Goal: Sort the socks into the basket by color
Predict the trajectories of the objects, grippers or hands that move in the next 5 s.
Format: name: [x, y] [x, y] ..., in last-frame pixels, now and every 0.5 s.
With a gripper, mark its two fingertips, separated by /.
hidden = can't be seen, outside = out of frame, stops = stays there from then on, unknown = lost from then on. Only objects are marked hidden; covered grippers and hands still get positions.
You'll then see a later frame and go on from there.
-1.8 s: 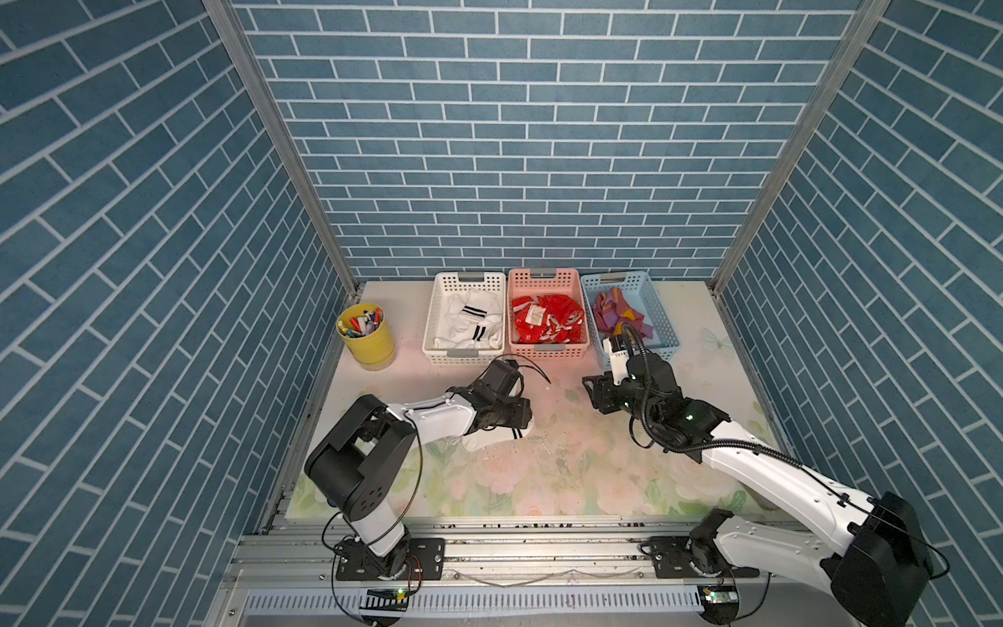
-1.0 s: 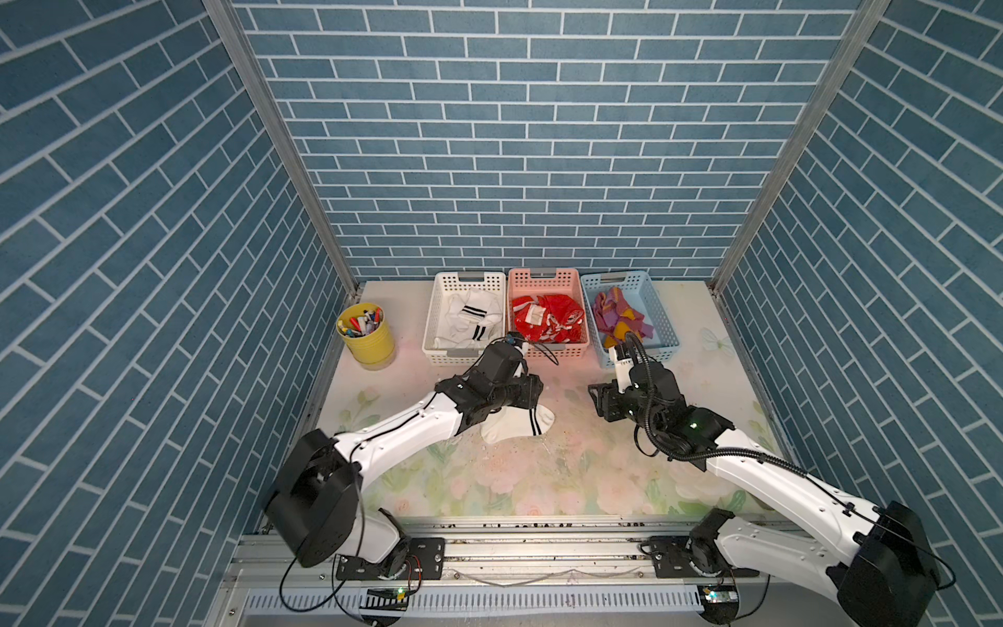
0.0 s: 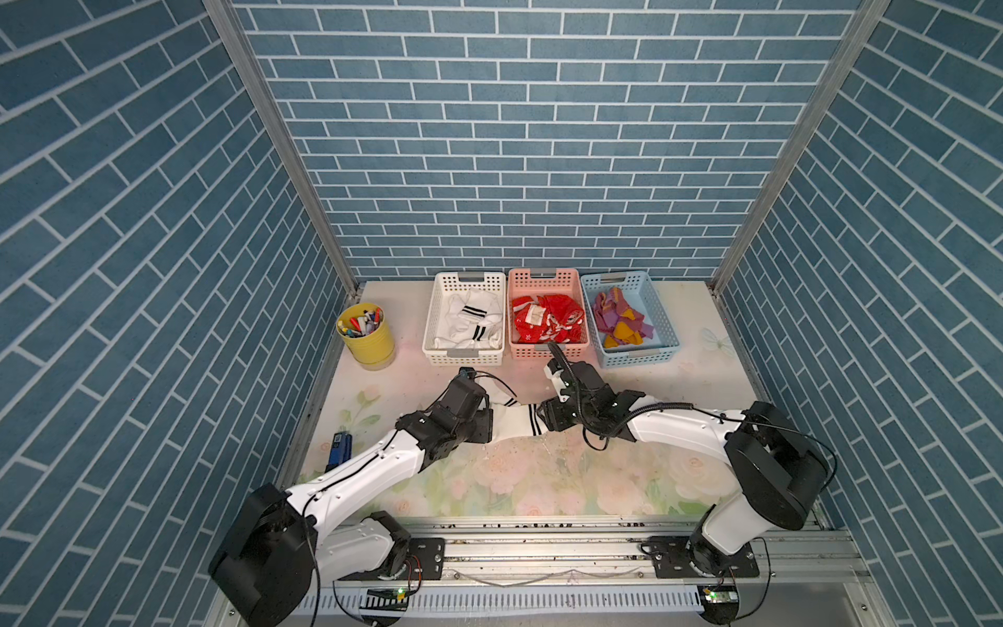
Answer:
white sock with black stripes: [519, 422] [519, 422] [511, 415] [504, 408] [497, 400] stops
white sock with black stripes: [498, 411] [498, 411] [498, 398] [497, 386] [497, 361] [475, 331] [459, 328] [452, 332] stops
robot's left gripper: [467, 418]/[492, 420] [481, 419]/[502, 422] [498, 416]/[499, 416] [500, 392]/[501, 392] [487, 360]/[488, 360] [471, 313]/[472, 313] [462, 303]/[467, 302] [448, 315]/[463, 313] [424, 350]/[443, 345] [434, 384]/[455, 382] [441, 403]/[462, 403]
robot's right gripper: [537, 413]/[556, 405] [539, 411]/[559, 404] [548, 408]/[568, 401] [554, 407]/[575, 399] [555, 406]/[576, 399] [542, 412]/[562, 404] [517, 402]/[537, 392] [504, 401]/[524, 390] [498, 407]/[517, 395] [490, 405]/[509, 393] [484, 404]/[502, 391]

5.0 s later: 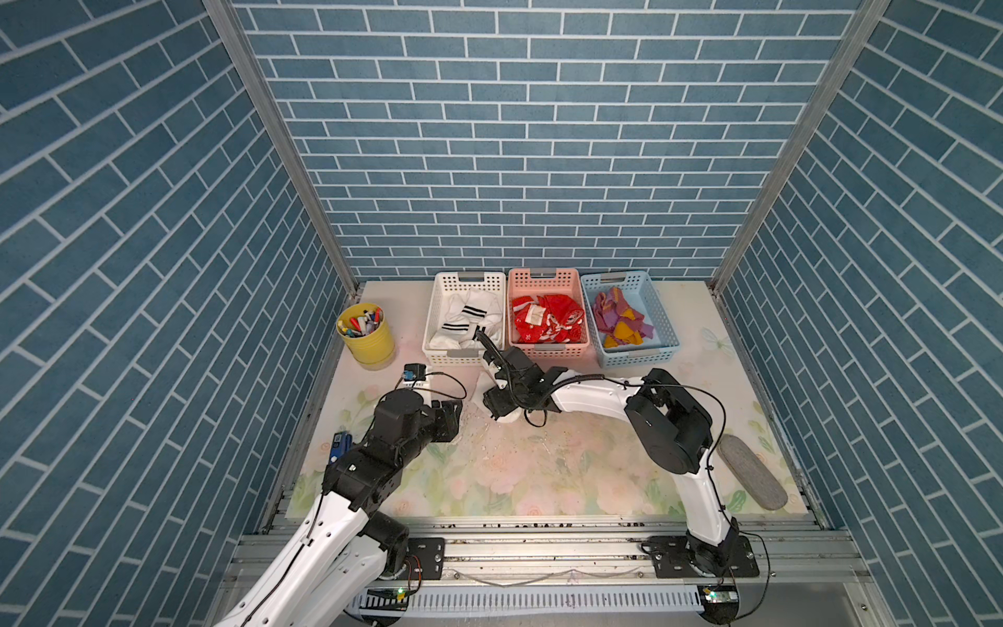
white sock with black stripes: [497, 400] [497, 400] [497, 401] [500, 400] [501, 391] [492, 356] [484, 321] [478, 293] [478, 315] [476, 324] [476, 324]
robot's left gripper: [441, 403]/[462, 403] [441, 406]/[462, 405] [440, 408]/[462, 407] [438, 411]/[460, 410] [438, 412]/[459, 411] [438, 412]/[459, 412] [433, 411]/[455, 411] [420, 401]/[444, 401] [422, 402]/[446, 402] [423, 400]/[447, 400] [420, 382]/[451, 381]
robot's right gripper: [484, 404]/[502, 391] [487, 403]/[502, 393] [496, 397]/[497, 397] [502, 396]/[502, 396] [503, 386]/[503, 386] [499, 345]/[499, 344] [475, 289]/[476, 289] [483, 275]/[483, 275] [469, 297]/[475, 294] [463, 308]/[480, 300] [488, 306]/[508, 295]

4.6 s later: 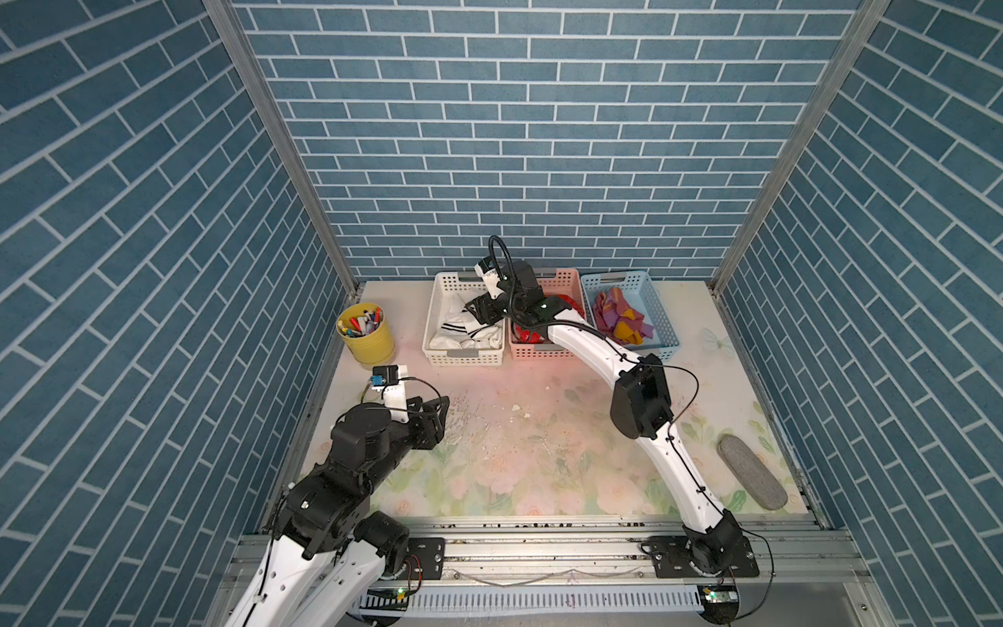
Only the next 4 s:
robot's left gripper: [424, 399]/[449, 399] [416, 375]/[452, 373] [405, 337]/[454, 336] [371, 311]/[425, 307] [364, 356]/[409, 351] [371, 380]/[412, 374] [381, 371]/[420, 367] [398, 367]/[436, 370] [394, 365]/[432, 366]
robot's right gripper: [464, 306]/[482, 297] [501, 317]/[522, 305] [576, 349]/[613, 336] [677, 326]/[728, 333] [715, 343]/[764, 357] [701, 362]/[745, 375] [683, 371]/[725, 379] [660, 378]/[697, 380] [661, 371]/[698, 373]

